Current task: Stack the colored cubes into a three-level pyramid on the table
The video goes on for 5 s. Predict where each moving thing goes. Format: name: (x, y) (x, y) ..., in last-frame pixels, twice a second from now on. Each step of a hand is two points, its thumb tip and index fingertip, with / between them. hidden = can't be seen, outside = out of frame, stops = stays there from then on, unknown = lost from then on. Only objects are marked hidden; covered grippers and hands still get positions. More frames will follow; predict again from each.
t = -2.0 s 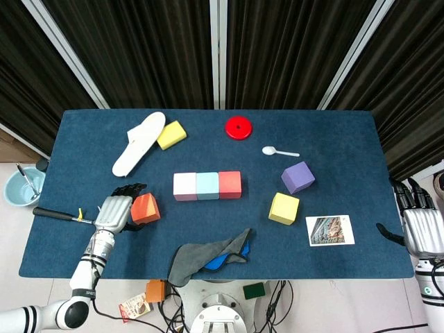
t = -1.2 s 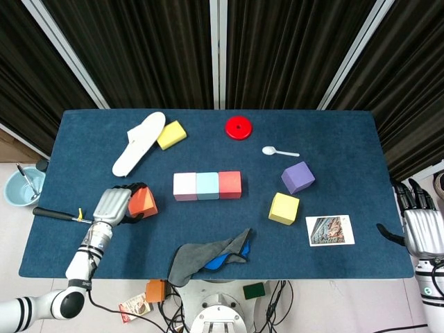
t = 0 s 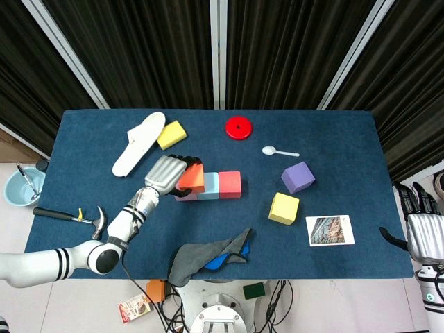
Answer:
yellow cube: (284, 209) (284, 209) (284, 209) (284, 209) (284, 209) (284, 209) (284, 209) (284, 209) (284, 209) (284, 209) (274, 210)
left robot hand: (191, 190)/(201, 162) (193, 189)/(204, 162) (194, 189)/(204, 162) (194, 189)/(204, 162) (193, 189)/(203, 162) (193, 189)/(203, 161) (195, 190)/(203, 159) (187, 190)/(193, 151) (149, 184)/(154, 142) (132, 189)/(130, 146) (128, 188)/(124, 145)
right robot hand: (379, 228)/(395, 182) (382, 229)/(398, 184) (382, 229)/(398, 184) (382, 229)/(398, 184) (383, 229)/(399, 183) (383, 228)/(400, 183) (383, 228)/(401, 182) (372, 229)/(386, 183) (327, 235)/(322, 188) (306, 219)/(281, 184) (280, 221)/(253, 189)

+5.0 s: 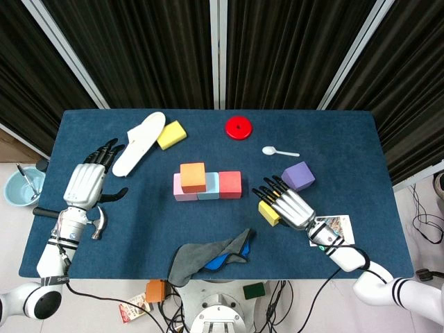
yellow cube: (274, 210) (272, 212) (272, 210) (273, 202) (266, 183) (245, 172) (229, 176) (223, 177) (218, 178) stops
left robot hand: (128, 188)/(124, 145) (127, 191)/(124, 148) (126, 192)/(124, 149) (124, 193)/(122, 150) (119, 195)/(118, 153) (116, 200)/(115, 159) (117, 202)/(116, 161) stops
right robot hand: (280, 221)/(253, 189) (281, 224)/(253, 193) (285, 222)/(261, 194) (284, 214)/(266, 185) (274, 196)/(262, 165) (252, 186)/(240, 152) (237, 188)/(223, 155) (231, 189)/(217, 157) (226, 190)/(211, 157) stops

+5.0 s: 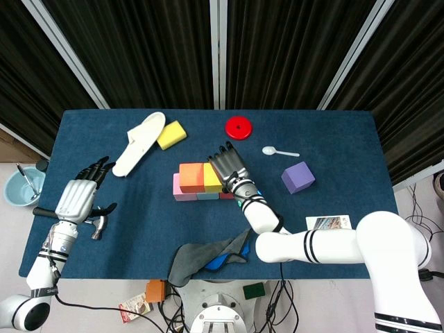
right robot hand: (224, 190)/(208, 158) (224, 191)/(207, 158) (224, 191)/(208, 156) (225, 192)/(208, 155) (224, 192)/(205, 152) (219, 191)/(199, 149) (208, 192)/(189, 153) stops

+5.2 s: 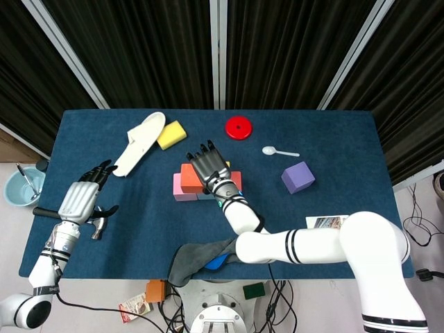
left robot hand: (119, 206)/(117, 166) (119, 206)/(119, 166) (119, 206)/(118, 167) (119, 207)/(118, 167) (120, 207)/(120, 167) (121, 207)/(121, 167) (121, 207)/(121, 168) (121, 207)/(121, 167) (120, 207)/(120, 167) (122, 208)/(123, 170) (128, 210)/(132, 172)
right robot hand: (205, 192)/(187, 154) (206, 192)/(189, 154) (206, 191)/(188, 153) (206, 191)/(189, 153) (203, 193)/(183, 154) (192, 196)/(168, 157) (191, 211)/(161, 175) (192, 211)/(163, 176) (202, 203)/(176, 166) (240, 190)/(222, 152) (262, 196)/(245, 164)

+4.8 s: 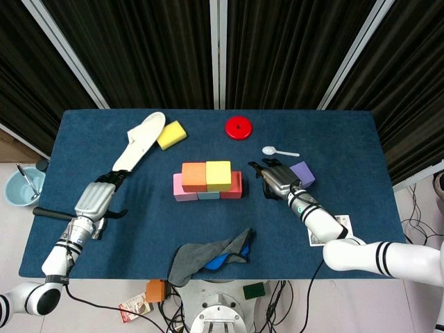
purple cube: (298, 178) (298, 178) (298, 178) (298, 178) (298, 178) (297, 178) (291, 173) (261, 161) (224, 160) (209, 163) (200, 166)
left robot hand: (128, 210)/(131, 173) (129, 210)/(132, 171) (130, 210)/(134, 171) (124, 208)/(126, 170) (121, 208)/(122, 169) (121, 208)/(121, 169) (118, 209)/(118, 170) (115, 212)/(115, 173) stops
right robot hand: (266, 196)/(249, 163) (252, 195)/(236, 164) (245, 195)/(228, 164) (275, 190)/(258, 149) (310, 192)/(292, 150) (307, 190)/(290, 158) (298, 184)/(286, 154) (269, 173)/(258, 138) (232, 174)/(219, 136) (213, 178)/(201, 140) (198, 180)/(189, 142)

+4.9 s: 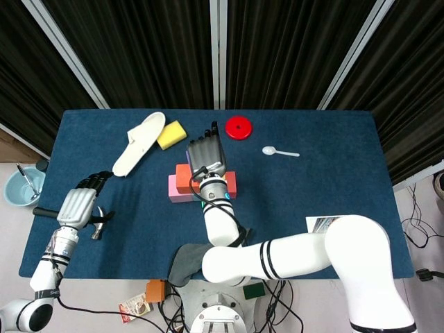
right robot hand: (198, 179)/(190, 142) (195, 182)/(184, 142) (196, 185)/(177, 144) (207, 184)/(181, 146) (208, 180)/(187, 145) (207, 181)/(191, 144) stops

